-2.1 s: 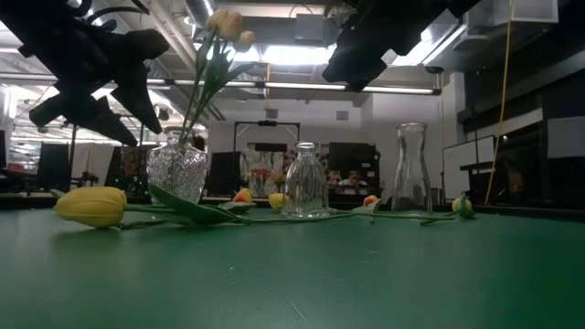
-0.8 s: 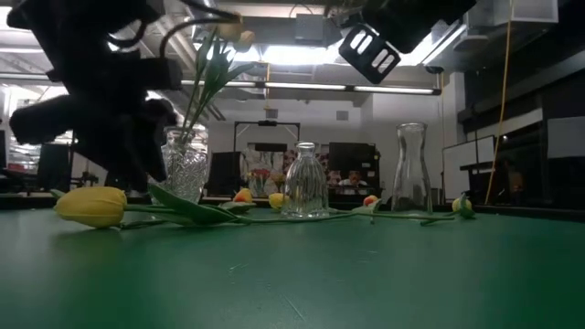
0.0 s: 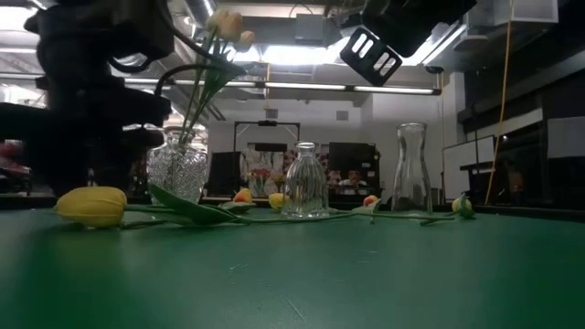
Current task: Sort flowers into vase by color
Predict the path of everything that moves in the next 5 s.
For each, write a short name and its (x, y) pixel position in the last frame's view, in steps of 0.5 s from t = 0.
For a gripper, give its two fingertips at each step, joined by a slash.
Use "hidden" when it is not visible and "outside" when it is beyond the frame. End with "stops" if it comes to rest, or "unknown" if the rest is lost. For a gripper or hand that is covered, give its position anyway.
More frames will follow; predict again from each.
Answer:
red and yellow tulip: (155, 208) (146, 208) (90, 203) (119, 164) (199, 137) (304, 133) (306, 110) (330, 91) (313, 91) (317, 123) (312, 133)
robot's left gripper: (113, 217)/(83, 224) (105, 222)/(98, 223) (130, 204)/(130, 204) (216, 91)/(216, 91) (265, 9)/(265, 9) outside outside outside outside stops

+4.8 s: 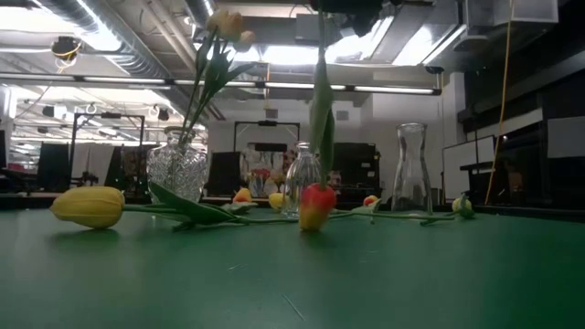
red and yellow tulip: (320, 142) (300, 119) (280, 96) hidden hidden hidden hidden hidden hidden hidden hidden

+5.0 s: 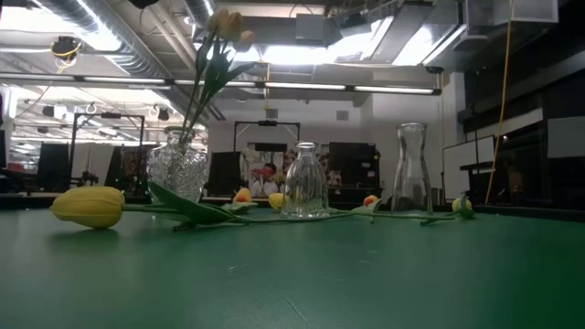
red and yellow tulip: hidden hidden hidden hidden hidden hidden (309, 14) (302, 24) (291, 41) (292, 53) (294, 64)
robot's left gripper: outside outside outside outside outside outside outside (293, 18)/(294, 18) (301, 56)/(301, 56) (300, 67)/(300, 67) (304, 79)/(308, 78)

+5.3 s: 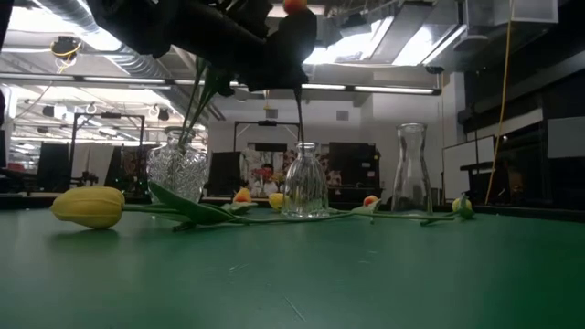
red and yellow tulip: (295, 71) (281, 74) (275, 77) stops
robot's left gripper: (302, 84)/(309, 82) (290, 82)/(302, 79) (285, 80)/(297, 77) (291, 77)/(303, 72) (288, 74)/(300, 68) (287, 77)/(299, 72) (292, 76)/(304, 71) (306, 80)/(320, 73) (301, 75)/(321, 60) (297, 61)/(316, 44) (300, 60)/(319, 45)
robot's right gripper: outside outside outside outside outside (345, 32)/(354, 40) (332, 63)/(338, 66) (328, 68)/(331, 76) (312, 53)/(313, 67) stops

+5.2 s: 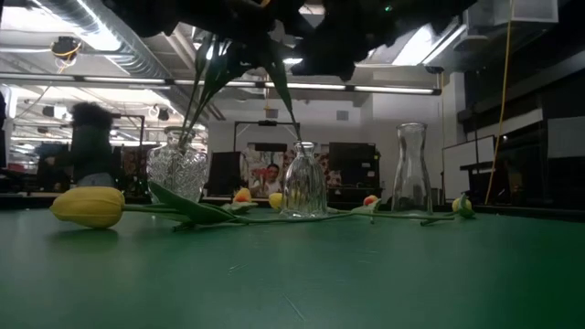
red and yellow tulip: (275, 75) (275, 76) (275, 78) (278, 79) (282, 81) (285, 83) (290, 87) (296, 90) (300, 90) (304, 93) (308, 94)
robot's left gripper: (301, 55)/(319, 38) (299, 53)/(317, 36) (293, 28)/(311, 8) (296, 9)/outside (287, 3)/outside (287, 1)/outside (285, 1)/outside (282, 2)/outside outside outside outside
robot's right gripper: (292, 48)/(294, 65) (272, 52)/(276, 69) (275, 70)/(280, 84) (278, 79)/(287, 89) (277, 77)/(287, 88) (276, 70)/(287, 82) (284, 87)/(297, 98) (292, 75)/(307, 86) (298, 75)/(315, 83) (300, 88)/(315, 97) (301, 94)/(316, 103)

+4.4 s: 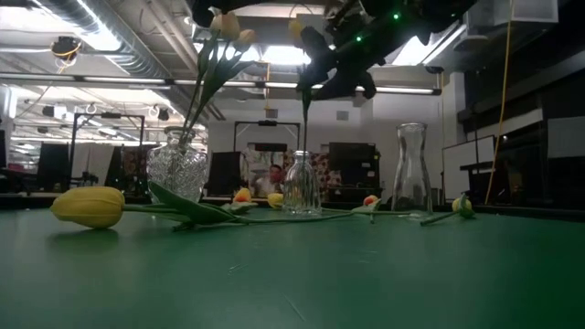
tall smooth glass vase: (411, 171) (411, 171) (411, 171) (411, 171) (411, 171) (411, 171) (411, 171) (411, 171) (411, 171) (413, 171) (429, 172)
red and yellow tulip: (369, 207) (369, 207) (369, 207) (369, 207) (369, 207) (369, 207) (369, 207) (369, 207) (369, 207) (373, 207) (383, 207)
robot's left gripper: outside outside (283, 9)/outside (283, 8)/outside (283, 11)/outside outside outside stops
robot's right gripper: (298, 84)/(313, 94) (301, 94)/(316, 102) (299, 98)/(312, 108) (302, 110)/(313, 120) (320, 109)/(330, 116) (349, 143)/(359, 145) (347, 155)/(358, 157) (368, 171)/(382, 173) (366, 194)/(382, 196) (363, 207)/(380, 210) (372, 209)/(374, 209)

